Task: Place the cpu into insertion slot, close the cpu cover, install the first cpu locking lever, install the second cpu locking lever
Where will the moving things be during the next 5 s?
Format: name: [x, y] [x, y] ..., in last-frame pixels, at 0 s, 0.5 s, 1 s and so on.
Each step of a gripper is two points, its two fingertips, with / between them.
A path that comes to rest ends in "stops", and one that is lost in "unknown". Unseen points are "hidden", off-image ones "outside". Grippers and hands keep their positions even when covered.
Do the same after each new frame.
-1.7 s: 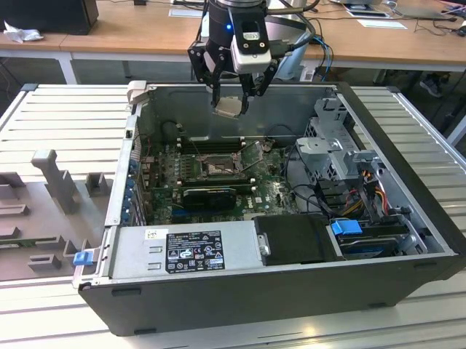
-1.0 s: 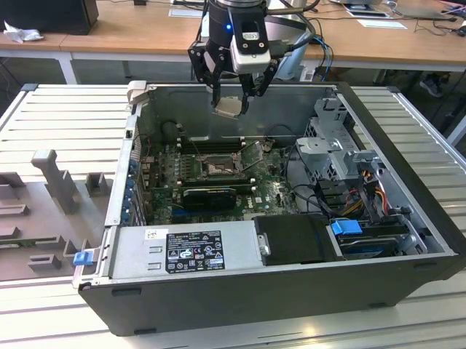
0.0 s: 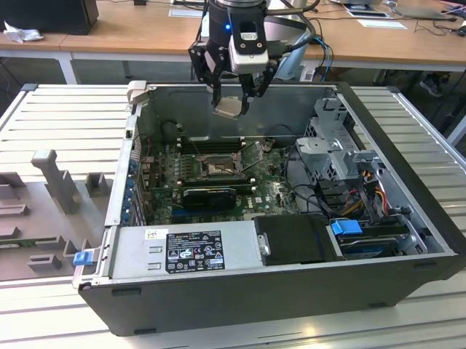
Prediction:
gripper: [243, 112]/[219, 106] [243, 113]/[220, 106] [243, 114]/[221, 106] [243, 115]/[222, 106] [243, 118]/[223, 108] [243, 119]/[223, 110] stops

